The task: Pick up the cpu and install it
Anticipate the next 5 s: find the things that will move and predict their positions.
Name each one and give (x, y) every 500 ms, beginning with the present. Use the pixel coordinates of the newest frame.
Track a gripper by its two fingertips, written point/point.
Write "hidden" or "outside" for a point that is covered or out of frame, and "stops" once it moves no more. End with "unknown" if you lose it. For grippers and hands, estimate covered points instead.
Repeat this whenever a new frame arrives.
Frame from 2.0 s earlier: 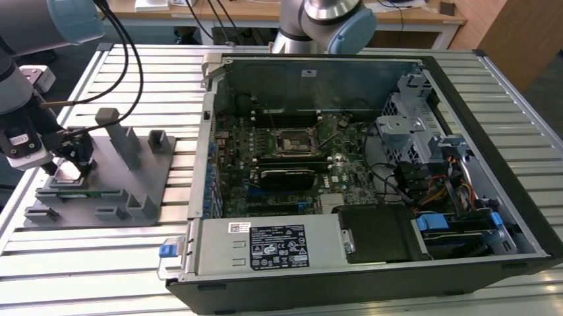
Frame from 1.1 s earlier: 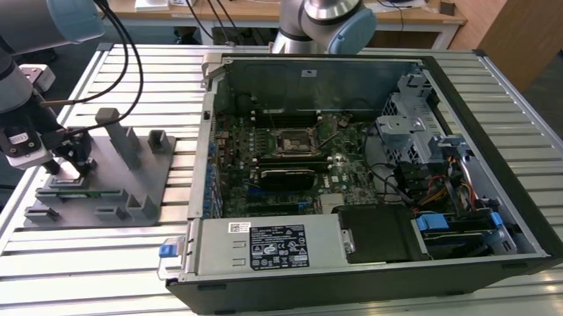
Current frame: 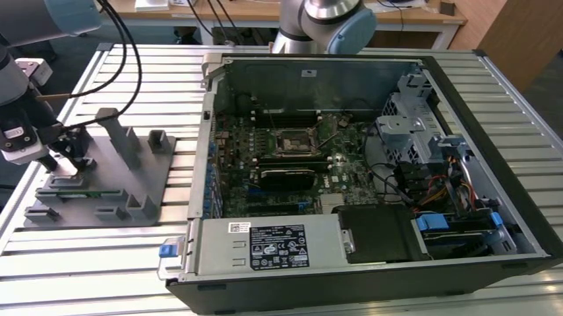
square silver CPU chip: (67, 169) (63, 163) (59, 159) (56, 155) (53, 153) (52, 152) (51, 151) (50, 150) (49, 148) stops
gripper: (87, 179)/(63, 180) (85, 176)/(60, 177) (82, 172)/(57, 173) (79, 168)/(54, 169) (77, 166)/(52, 166) (77, 166)/(51, 166) (76, 165)/(51, 166) (74, 163)/(49, 163) (73, 161)/(47, 162) stops

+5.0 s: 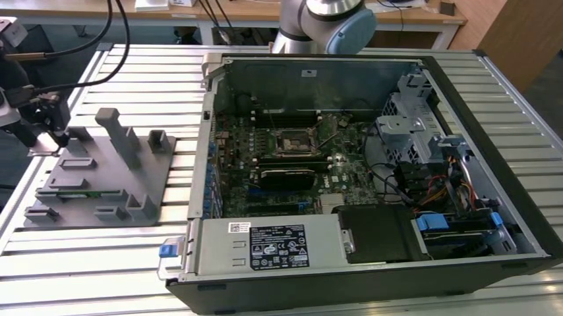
square silver CPU chip: (46, 145) (45, 144) (43, 143) (42, 142) (39, 138) (36, 135) (32, 131) (30, 129) (27, 126) (24, 123) (22, 121)
gripper: (71, 158)/(44, 159) (70, 157)/(44, 158) (70, 157)/(43, 157) (68, 155)/(42, 156) (66, 153)/(39, 153) (63, 149)/(36, 149) (61, 146)/(33, 146) (59, 143)/(31, 144) (57, 141)/(29, 142) (55, 138)/(26, 139) (53, 136)/(24, 136)

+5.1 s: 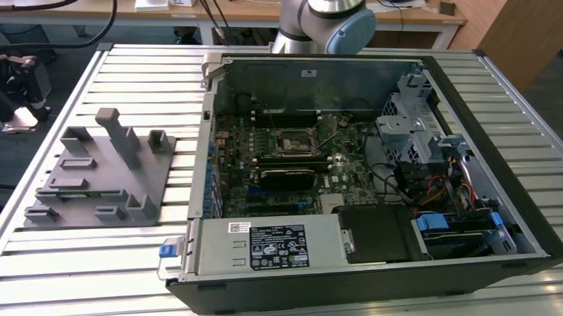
square silver CPU chip: (21, 120) (16, 114) (11, 107) (5, 100) (0, 89) hidden hidden hidden hidden (4, 73) (15, 73)
gripper: (53, 135)/(24, 136) (51, 133)/(22, 133) (46, 126)/(16, 127) (39, 117)/(8, 117) (31, 107)/outside (25, 99)/outside (21, 93)/outside (21, 93)/outside (29, 93)/outside (38, 92)/(5, 93) (48, 92)/(15, 92)

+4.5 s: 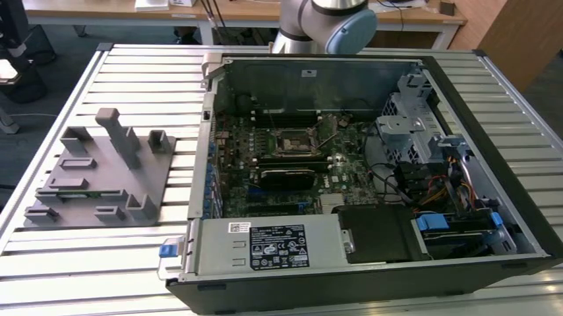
square silver CPU chip: (4, 73) (15, 73) (25, 73) (35, 73) (46, 73) (54, 73) (61, 73) (68, 73) (73, 72) (78, 72) (84, 72)
gripper: (38, 92)/(5, 93) (48, 92)/(15, 92) (60, 92)/(28, 92) (71, 91)/(38, 92) (79, 91)/(46, 92) (86, 91)/(53, 92) (92, 91)/(60, 91) (98, 91)/(66, 91) (103, 91)/(71, 91) (108, 90)/(76, 91) (113, 90)/(81, 90)

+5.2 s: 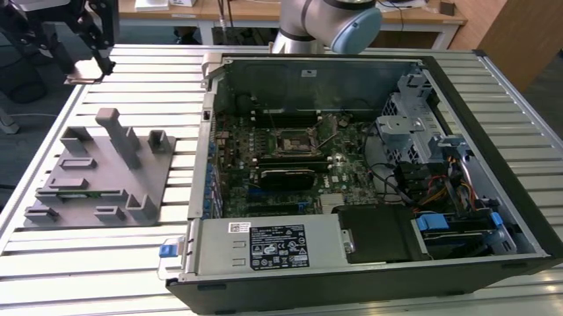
square silver CPU chip: (86, 72) (92, 72) (99, 72) (106, 72) (113, 72) (120, 72) (127, 72) (134, 72) (141, 72) (150, 73) (157, 73)
gripper: (114, 90)/(83, 90) (119, 90)/(88, 90) (126, 90)/(94, 90) (132, 89)/(101, 90) (139, 89)/(108, 90) (145, 89)/(114, 90) (152, 89)/(121, 89) (159, 89)/(128, 89) (165, 89)/(135, 89) (173, 89)/(143, 89) (183, 88)/(152, 89)

